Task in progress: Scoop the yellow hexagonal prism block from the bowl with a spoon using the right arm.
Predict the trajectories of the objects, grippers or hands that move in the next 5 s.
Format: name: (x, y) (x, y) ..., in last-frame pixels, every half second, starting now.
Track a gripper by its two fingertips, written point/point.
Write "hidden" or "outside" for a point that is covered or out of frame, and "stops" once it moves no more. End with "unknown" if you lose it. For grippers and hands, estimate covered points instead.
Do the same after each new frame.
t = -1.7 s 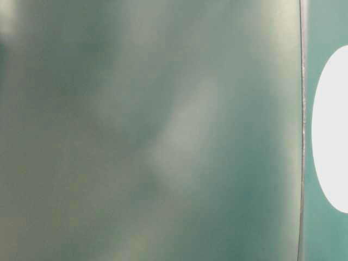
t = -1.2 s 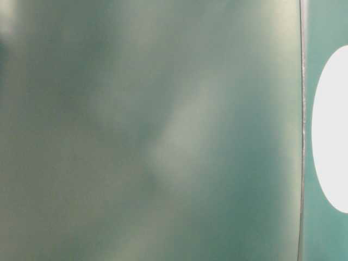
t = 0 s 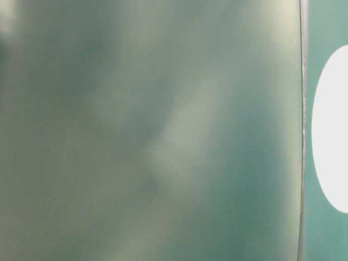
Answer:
red plastic spoon: hidden hidden hidden hidden (307, 30) (273, 37) (291, 45) (309, 52) (328, 57) (332, 67) (329, 95)
black robot gripper: outside outside outside outside outside outside outside outside (319, 47)/(316, 56) (336, 64)/(333, 73) (332, 91)/(329, 99)

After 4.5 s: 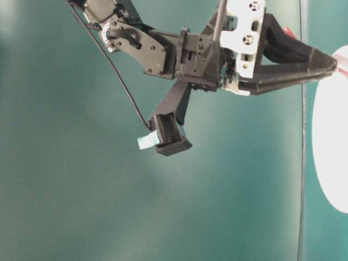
red plastic spoon: (332, 66) (329, 94) (329, 112) (326, 115) (306, 114) (270, 110) (234, 104) (221, 101) stops
yellow hexagonal block: hidden hidden hidden hidden (326, 166) (281, 159) (238, 151) (225, 148) stops
black robot gripper: (337, 64)/(333, 72) (333, 90)/(330, 98) (331, 108)/(328, 115) (325, 107)/(322, 115) (299, 99)/(296, 107) (261, 89)/(258, 98) (225, 79)/(221, 87) (213, 76)/(209, 85) stops

